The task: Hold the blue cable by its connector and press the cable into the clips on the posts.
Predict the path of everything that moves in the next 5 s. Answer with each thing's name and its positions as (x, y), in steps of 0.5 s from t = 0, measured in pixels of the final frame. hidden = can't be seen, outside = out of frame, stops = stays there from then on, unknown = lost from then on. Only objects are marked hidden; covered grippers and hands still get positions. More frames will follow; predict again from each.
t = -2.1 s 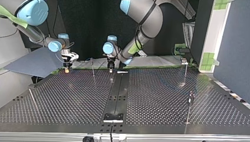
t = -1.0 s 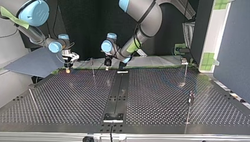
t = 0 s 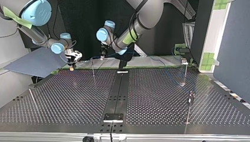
robot's left gripper: (103, 59) (104, 48) (102, 49) (98, 54) (98, 55) (97, 55) (96, 56) (95, 56) (97, 55) (98, 55) (99, 55)
robot's right gripper: (74, 68) (76, 66) (74, 63) stops

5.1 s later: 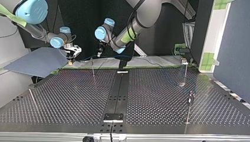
robot's left gripper: (100, 55) (101, 53) (103, 49) (102, 49) (99, 54) (101, 58) (103, 58) (110, 51) (111, 51) (112, 51) (114, 49)
robot's right gripper: (73, 62) (74, 60) (75, 54) (76, 52) (77, 52) (78, 53) stops

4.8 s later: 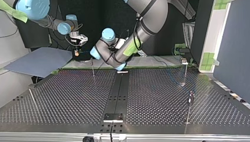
robot's left gripper: (113, 49) (113, 48) (111, 52) (116, 48) (114, 48) (115, 49) (117, 45) (119, 42) (120, 43) (120, 43) (116, 47)

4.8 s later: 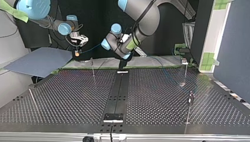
blue cable: (143, 54) (143, 56) (142, 56) (141, 54) (140, 53) (139, 55) (139, 57) (139, 60) (139, 59) (139, 60) (139, 63)
robot's left gripper: (118, 45) (112, 51) (107, 56) (107, 50) (106, 50) (105, 54) (103, 58) (102, 62) (103, 63) (103, 63) (104, 66)
robot's right gripper: (79, 53) (76, 54) (72, 56) (70, 56) (68, 58) (67, 60) (67, 62) (68, 61) (68, 62) stops

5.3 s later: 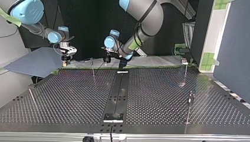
blue cable: (139, 66) (138, 66) (137, 71) (136, 72) (137, 69) (137, 61) (137, 58) (137, 60) stops
robot's left gripper: (106, 65) (106, 68) (107, 71) (108, 71) (106, 68) (101, 62) (95, 56) stops
robot's right gripper: (67, 64) (66, 66) (62, 67) (61, 67) (63, 67) (64, 67) (65, 67) stops

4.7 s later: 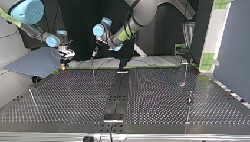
robot's left gripper: (95, 54) (94, 54) (94, 54) (95, 54) (96, 54) (97, 55) (98, 56) (101, 52) (106, 51) (106, 50) (107, 48)

